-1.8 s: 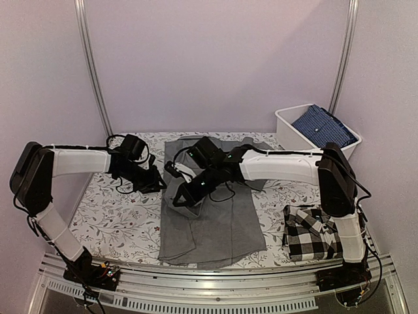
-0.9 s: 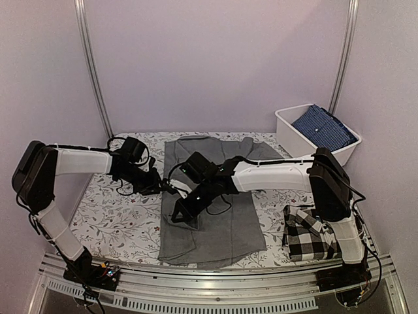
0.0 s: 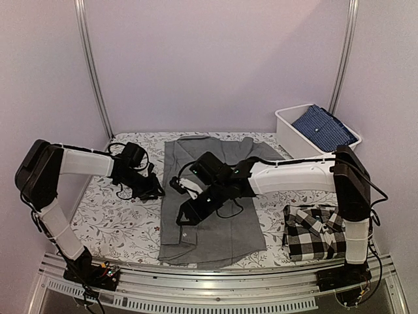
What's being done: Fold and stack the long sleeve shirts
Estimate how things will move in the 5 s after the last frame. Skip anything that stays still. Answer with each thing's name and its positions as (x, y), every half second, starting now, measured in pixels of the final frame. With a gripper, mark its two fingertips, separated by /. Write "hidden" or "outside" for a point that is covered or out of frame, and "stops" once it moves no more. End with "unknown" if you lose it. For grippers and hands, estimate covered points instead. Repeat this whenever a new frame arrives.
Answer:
gray long sleeve shirt: (212, 198) (212, 198) (203, 199) (191, 199) (187, 199) stops
robot's left gripper: (158, 197)/(164, 194) (160, 204)/(164, 202) (160, 202)/(160, 202) (141, 196)/(143, 196) (136, 179)/(142, 177) (157, 174)/(163, 173) (164, 176)/(170, 175) (175, 172)/(182, 171) (202, 158)/(208, 160) (211, 159)/(218, 170) (215, 150)/(221, 164)
robot's right gripper: (178, 224)/(186, 218) (202, 209)/(211, 206) (218, 198)/(228, 195) (247, 188)/(258, 189) (247, 181)/(259, 182) (234, 187)/(246, 187) (232, 194)/(242, 192) (243, 191)/(243, 191) (246, 165)/(246, 165) (250, 161)/(250, 161) (250, 160)/(250, 160)

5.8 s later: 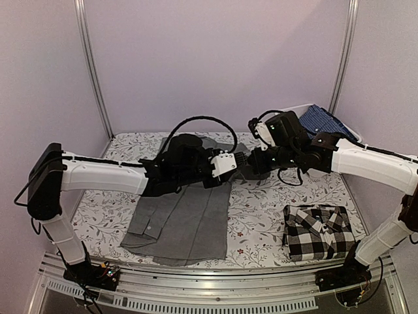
gray long sleeve shirt: (187, 198) (187, 198) (187, 198) (186, 198) (187, 199) (197, 199) (207, 198) (210, 198) (208, 197) (206, 195) (203, 193)
robot's left gripper: (231, 157)/(234, 171) (235, 159)/(237, 165) (237, 159)/(237, 159) (204, 134)/(204, 134) (159, 143)/(159, 143) (162, 178)/(162, 178) (173, 182)/(173, 182) (179, 149)/(179, 149) (171, 116)/(171, 116) (166, 107)/(166, 107) (158, 91)/(158, 91)
robot's right gripper: (249, 161)/(249, 161) (246, 162)/(246, 162) (243, 161)/(248, 160) (245, 160)/(259, 158) (219, 190)/(226, 189) (207, 209)/(211, 208) (228, 197)/(232, 197) (246, 192)/(254, 192) (266, 215)/(273, 215) (271, 226)/(276, 226) (273, 223)/(273, 223)

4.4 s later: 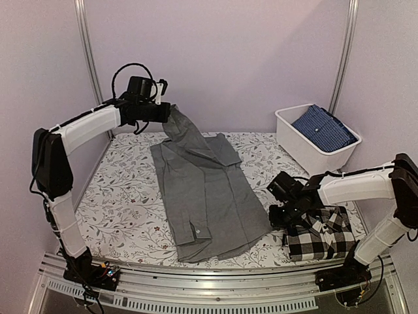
gray long sleeve shirt: (206, 196) (204, 193) (200, 192) (193, 191) (190, 193) (190, 195) (189, 198) (190, 198) (194, 204) stops
robot's left gripper: (168, 113)/(168, 113) (162, 94)/(162, 94) (146, 89)/(146, 89) (118, 97)/(118, 97) (112, 99)/(112, 99) (107, 100)/(107, 100) (111, 115)/(111, 115) (138, 105)/(138, 105) (179, 134)/(179, 134) (203, 180)/(203, 181) (206, 183)/(209, 188)
robot's right gripper: (272, 224)/(277, 224) (273, 225)/(273, 225) (250, 212)/(250, 212) (226, 230)/(226, 230) (221, 235)/(221, 235) (218, 240)/(218, 240) (217, 244)/(218, 244) (212, 241)/(220, 238) (239, 185)/(250, 185) (241, 185)/(252, 185) (238, 188)/(249, 187)

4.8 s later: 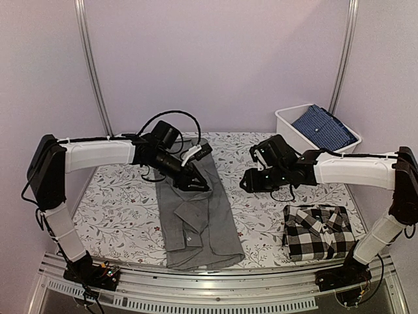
robot's left gripper: (206, 185)/(208, 190) (190, 174)/(195, 177) (176, 203)/(183, 204) (179, 206)/(185, 207) (183, 210)/(183, 210) (211, 210)/(215, 211) (219, 207)/(224, 208) (186, 186)/(191, 185) (181, 185)/(187, 184) (177, 195)/(183, 193) (178, 200)/(185, 198)
robot's right gripper: (241, 185)/(252, 185) (227, 194)/(238, 193) (229, 194)/(240, 193) (232, 194)/(243, 192) (233, 194)/(245, 193) (238, 190)/(250, 189) (236, 192)/(247, 191) (214, 212)/(226, 211) (215, 218)/(216, 218) (235, 220)/(235, 220) (236, 221)/(242, 220)

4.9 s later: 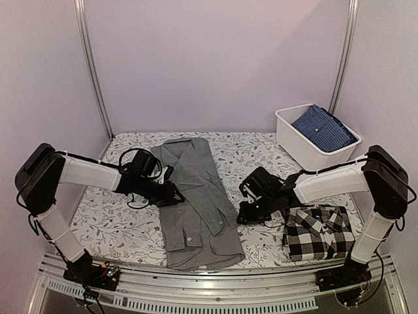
gray long sleeve shirt: (195, 206) (195, 206) (195, 206) (195, 206) (195, 206) (195, 206) (195, 206) (195, 206) (195, 206) (190, 193) (188, 187)
robot's left gripper: (177, 202)/(184, 200) (182, 195)/(188, 193) (184, 194)/(191, 193) (185, 199)/(192, 197) (190, 197)/(192, 197) (190, 195)/(190, 195) (183, 198)/(183, 198) (173, 186)/(182, 183) (178, 177)/(181, 176) (177, 159)/(181, 158) (170, 147)/(179, 142)
robot's right gripper: (237, 222)/(241, 222) (230, 209)/(238, 208) (218, 214)/(228, 211) (216, 222)/(225, 219) (217, 222)/(221, 221) (216, 226)/(216, 226) (209, 227)/(210, 227) (210, 215)/(216, 213) (219, 195)/(222, 194) (222, 193)/(227, 193) (225, 191)/(232, 191)

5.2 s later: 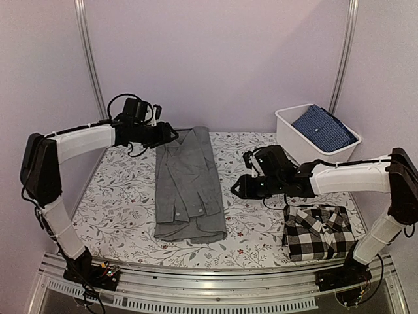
gray long sleeve shirt: (188, 187) (188, 187) (188, 187) (189, 188) (189, 188) (189, 188) (189, 188) (190, 190) (191, 184) (193, 179) (195, 180)
robot's left gripper: (167, 141)/(178, 137) (151, 194)/(164, 190) (159, 226)/(168, 222) (153, 225)/(163, 220) (154, 217)/(161, 213) (158, 221)/(162, 218) (160, 225)/(164, 223) (163, 227)/(163, 227) (161, 230)/(161, 230) (164, 191)/(164, 191) (167, 203)/(167, 203)
robot's right gripper: (231, 190)/(238, 191) (226, 192)/(230, 192) (207, 223)/(210, 223) (213, 225)/(220, 227) (221, 206)/(230, 209) (218, 211)/(226, 213) (218, 211)/(224, 213) (222, 217)/(223, 217) (224, 219)/(224, 219) (214, 179)/(214, 179) (220, 198)/(220, 198)

